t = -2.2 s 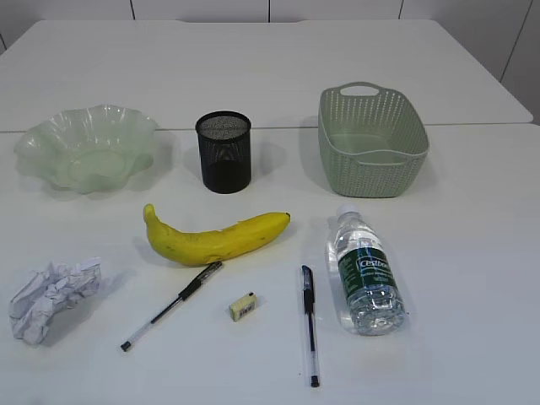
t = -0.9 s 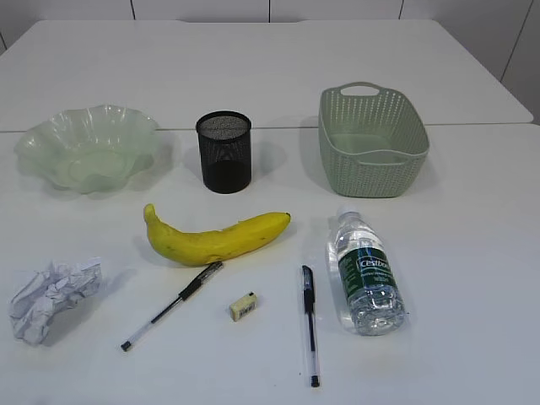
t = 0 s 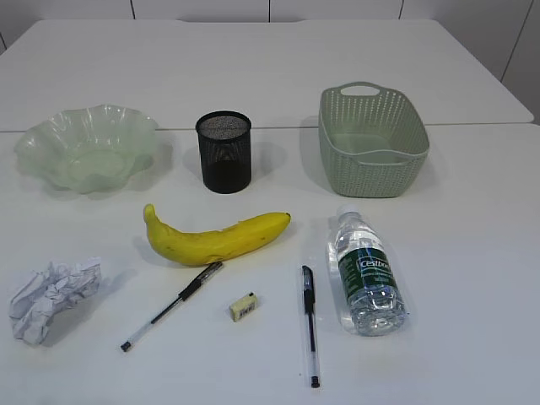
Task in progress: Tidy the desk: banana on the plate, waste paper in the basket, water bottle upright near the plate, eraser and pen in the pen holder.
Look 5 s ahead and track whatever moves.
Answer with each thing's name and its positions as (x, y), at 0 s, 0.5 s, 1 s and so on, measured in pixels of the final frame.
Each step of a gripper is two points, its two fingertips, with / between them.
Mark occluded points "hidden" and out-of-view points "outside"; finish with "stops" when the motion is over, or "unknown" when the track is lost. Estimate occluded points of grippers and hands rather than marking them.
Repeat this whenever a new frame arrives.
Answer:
robot's left gripper: outside outside outside outside/(31, 195) (87, 187)/(118, 217) (133, 200)/(158, 227) (153, 196)/(176, 220) (161, 221)/(183, 244) (166, 218)/(187, 240) (172, 220)/(193, 241) (174, 223)/(190, 239)

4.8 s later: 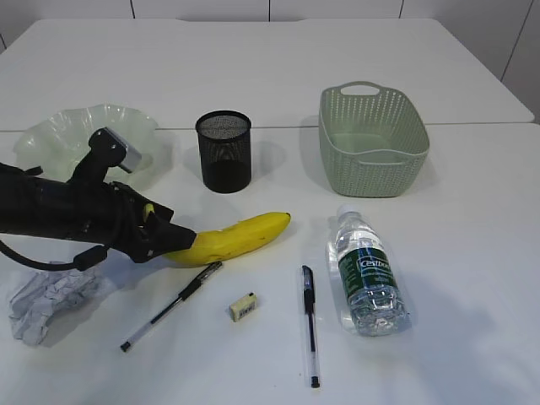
yellow banana: (214, 242) (217, 242) (220, 242) (223, 241) (221, 219) (211, 181) (161, 137) (90, 78) (95, 99) (91, 119) (90, 122)
robot's left gripper: (174, 221)/(191, 240) (173, 228)/(188, 244) (169, 232)/(184, 248) (177, 235)/(186, 245) (179, 221)/(187, 230) (165, 178)/(175, 188) (118, 135)/(130, 143) (46, 74)/(60, 80) (56, 94)/(69, 98) (55, 121)/(68, 125) (51, 122)/(68, 126)

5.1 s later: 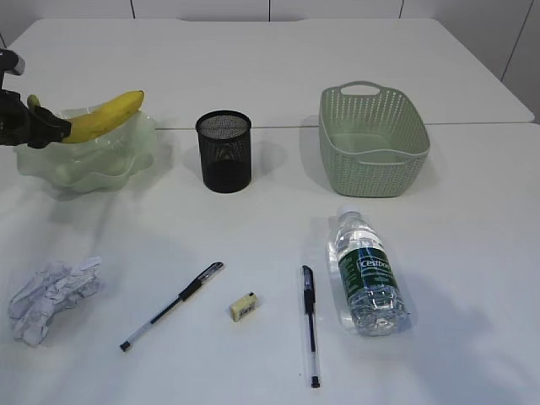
yellow banana: (89, 122) (97, 145) stops
robot's left gripper: (51, 122)/(68, 126) (48, 121)/(71, 126) (24, 56)/(50, 61) outside/(25, 49) outside outside outside outside/(14, 276) outside/(23, 275) (3, 297)/(40, 287) (18, 298)/(37, 293)
robot's right gripper: outside outside outside outside outside outside (538, 200)/outside (538, 199)/outside (538, 199)/outside stops

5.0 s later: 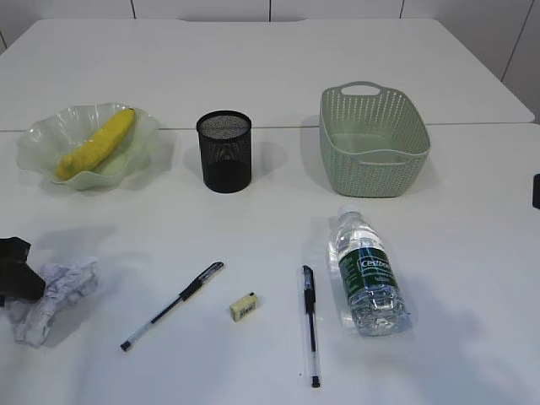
crumpled white paper: (51, 299) (59, 296) (66, 219) (127, 197) (207, 212) (246, 219) (253, 219) (252, 219) (250, 220) (246, 222) (241, 225)
robot's left gripper: (16, 299)/(38, 292) (33, 296)/(35, 295) (40, 224)/(42, 223) (92, 181)/(93, 181) (179, 195)/(180, 195) (226, 208)/(228, 208) (225, 205)/(226, 206) (225, 205)/(226, 206) (225, 205)/(226, 206) (225, 207)/(228, 208) (201, 193)/(245, 204)
robot's right gripper: (538, 195)/outside (538, 194)/outside (507, 159)/outside (429, 166)/(454, 188) (412, 145)/(433, 175) (378, 162)/(400, 192) (313, 201)/(340, 230) (285, 189)/(309, 226) (272, 193)/(290, 224) (270, 212)/(270, 213) (269, 213)/(269, 214)

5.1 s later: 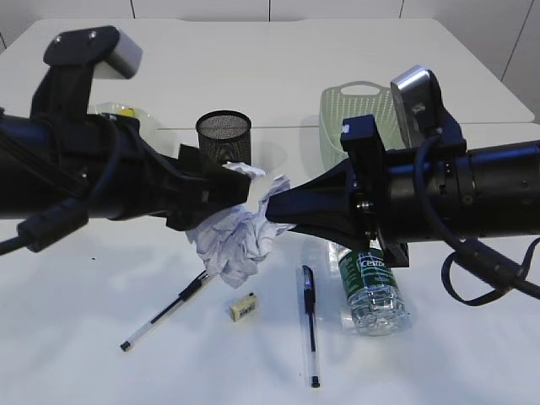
crumpled white paper: (240, 225) (262, 172) (339, 122) (363, 102) (373, 107) (374, 119) (364, 142) (363, 143) stops
robot's left gripper: (197, 185)/(242, 196) (130, 134)/(175, 133) (46, 148)/(85, 141) (20, 180)/(58, 174) (19, 187)/(57, 181) (19, 188)/(57, 182) (20, 190)/(58, 184) (20, 192)/(58, 186) outside/(25, 201) outside outside
robot's right gripper: (269, 213)/(269, 214) (280, 166)/(280, 166) (371, 121)/(372, 122) (392, 90)/(392, 90) (392, 97)/(392, 97) (391, 106)/(392, 106) (376, 101)/(404, 102) (378, 79)/(414, 84) (353, 124)/(393, 120) (360, 181)/(402, 178) (346, 229)/(387, 229)

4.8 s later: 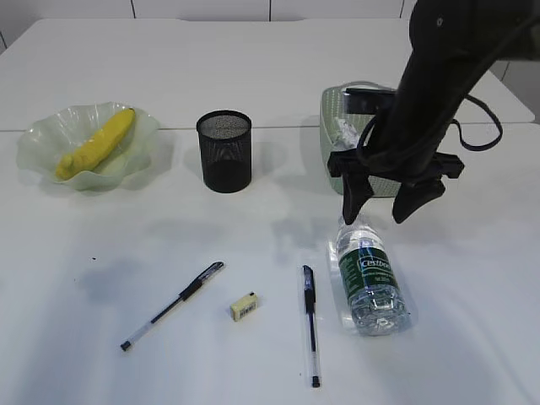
water bottle with green label: (368, 272) (368, 272) (368, 272) (368, 271) (368, 269) (370, 254) (376, 219) (384, 191) (392, 164) (382, 152) (323, 113)
robot's right gripper: (349, 217)/(391, 217) (339, 230)/(379, 231) (331, 229)/(374, 230) (332, 240)/(374, 241) (337, 252)/(374, 253) (335, 237)/(362, 237) (340, 209)/(368, 203) (364, 207)/(395, 199) (358, 131)/(390, 123) (347, 126)/(378, 116) (279, 88)/(307, 73)

